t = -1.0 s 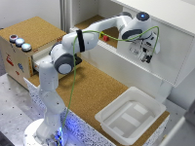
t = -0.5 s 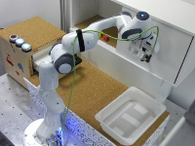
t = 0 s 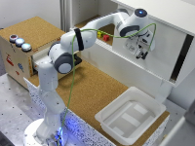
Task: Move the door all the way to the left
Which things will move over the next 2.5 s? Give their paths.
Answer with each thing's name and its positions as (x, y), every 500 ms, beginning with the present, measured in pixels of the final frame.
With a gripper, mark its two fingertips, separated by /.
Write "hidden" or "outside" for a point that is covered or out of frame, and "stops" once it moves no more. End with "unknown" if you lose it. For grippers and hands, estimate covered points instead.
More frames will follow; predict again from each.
white sliding cabinet door: (146, 42) (139, 38) (132, 35) (125, 32) (117, 28) (110, 25)
gripper: (141, 47)/(138, 46) (135, 44)/(132, 42) (127, 41)/(124, 39) (120, 37)/(117, 35) (112, 33)/(110, 32) (105, 30)/(103, 28)

